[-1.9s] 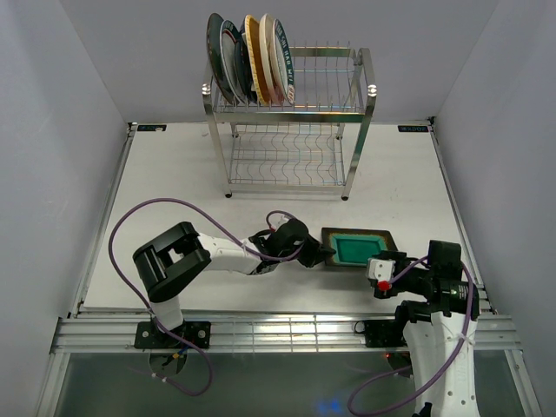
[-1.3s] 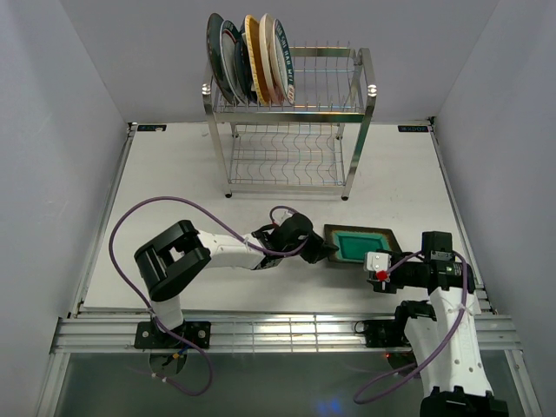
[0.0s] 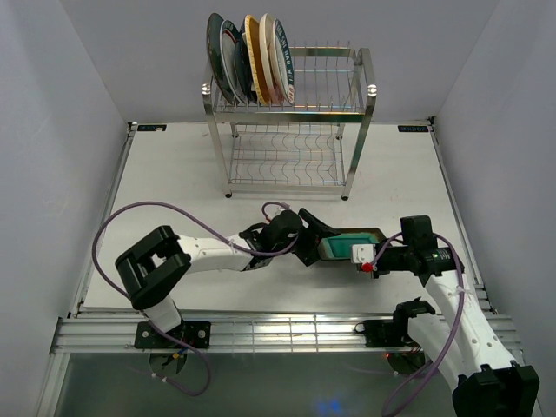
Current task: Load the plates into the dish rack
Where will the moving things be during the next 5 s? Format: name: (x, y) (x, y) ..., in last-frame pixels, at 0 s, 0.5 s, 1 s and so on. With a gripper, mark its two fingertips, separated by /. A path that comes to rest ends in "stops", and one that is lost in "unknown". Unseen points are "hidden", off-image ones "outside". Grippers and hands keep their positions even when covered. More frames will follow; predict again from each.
square teal plate with dark rim: (351, 245) (340, 247) (335, 222) (342, 197) (351, 172) (359, 151) (361, 144) (369, 139) stops
robot's left gripper: (327, 252)/(339, 234) (304, 245)/(312, 224) (274, 246)/(281, 228) (263, 250)/(272, 231) (262, 250)/(274, 233) (261, 238)/(281, 230) (286, 228)/(316, 242) (320, 227)/(343, 248) (353, 218)/(369, 237) (364, 208)/(381, 224) (358, 188)/(378, 201)
robot's right gripper: (352, 260)/(352, 259) (349, 258)/(349, 257) (345, 232)/(345, 231) (340, 199)/(340, 198) (349, 166)/(350, 165) (365, 148)/(366, 148) (372, 138)/(372, 137) (383, 131)/(383, 131) (382, 129)/(383, 129) (387, 126)/(387, 126) (389, 130)/(389, 130)

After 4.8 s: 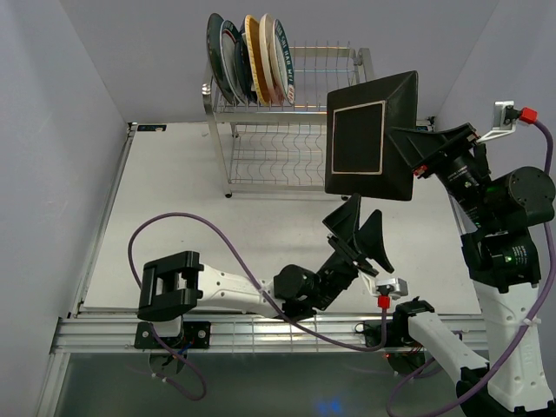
square teal plate with dark rim: (370, 137) (370, 142) (371, 144) (378, 132) (370, 111) (358, 87) (344, 65) (322, 47) (315, 43) (301, 39) (274, 31)
robot's left gripper: (362, 196)/(381, 211) (353, 170)/(374, 182) (359, 165)/(368, 169) (361, 154)/(369, 158) (353, 123)/(361, 126) (333, 83)/(341, 86) (325, 78)/(332, 81) (301, 60)/(308, 62) (295, 59)/(304, 59) (291, 54)/(300, 54) (258, 25)/(268, 24)
robot's right gripper: (390, 127)/(390, 127) (384, 138)/(385, 138) (391, 136)/(391, 136) (397, 129)/(397, 129) (392, 101)/(392, 101) (376, 77)/(376, 77) (364, 70)/(365, 71) (347, 83)/(348, 84) (351, 94)/(356, 93) (376, 101)/(389, 99) (382, 112)/(397, 109)

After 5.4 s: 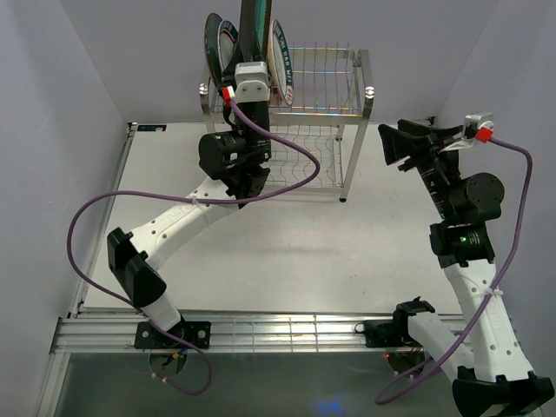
square teal plate with dark rim: (255, 30) (273, 37) (280, 39) (286, 37) (294, 35) (291, 31) (283, 32) (283, 35) stops
robot's left gripper: (244, 31)/(254, 30) (263, 50)/(273, 50) (266, 52)/(275, 51) (272, 53)/(281, 51) (284, 57)/(293, 56) (283, 52)/(292, 50) (273, 45)/(281, 44) (273, 46)/(281, 45) (273, 47)/(281, 45) (273, 43)/(281, 42) (270, 39)/(279, 37)
robot's right gripper: (382, 123)/(401, 119) (382, 144)/(408, 136) (381, 166)/(414, 155) (385, 172)/(419, 162) (384, 172)/(418, 162) (384, 172)/(418, 162) stops

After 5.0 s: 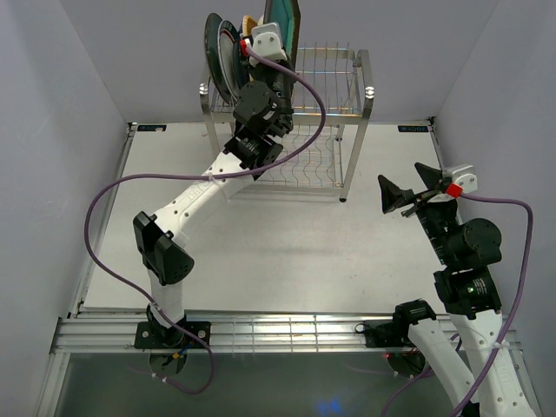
square teal plate with dark rim: (281, 36) (282, 41) (285, 44) (289, 46) (294, 47) (294, 49) (294, 51) (294, 52) (292, 54) stops
robot's left gripper: (270, 39)/(279, 37) (273, 53)/(281, 52) (274, 55)/(282, 53) (280, 61)/(288, 60) (285, 59)/(293, 57) (288, 65)/(296, 64) (286, 64)/(293, 63) (280, 59)/(297, 55) (273, 48)/(291, 43) (250, 61)/(284, 54) (200, 104)/(232, 96)

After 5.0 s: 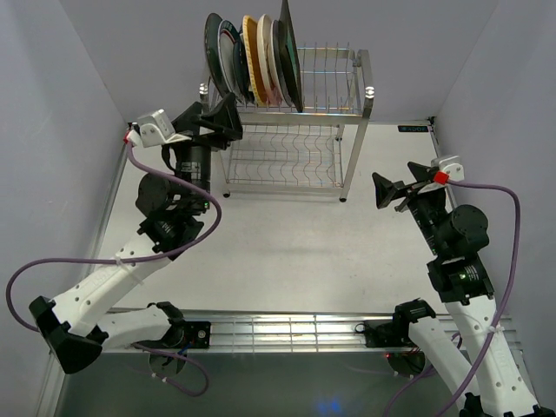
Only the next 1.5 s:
robot's left gripper: (200, 101)/(232, 92) (198, 162)/(227, 158) (200, 204)/(227, 200) (198, 217)/(223, 214)
robot's right gripper: (374, 172)/(407, 162) (365, 184)/(395, 174) (359, 213)/(386, 201) (360, 221)/(388, 210)

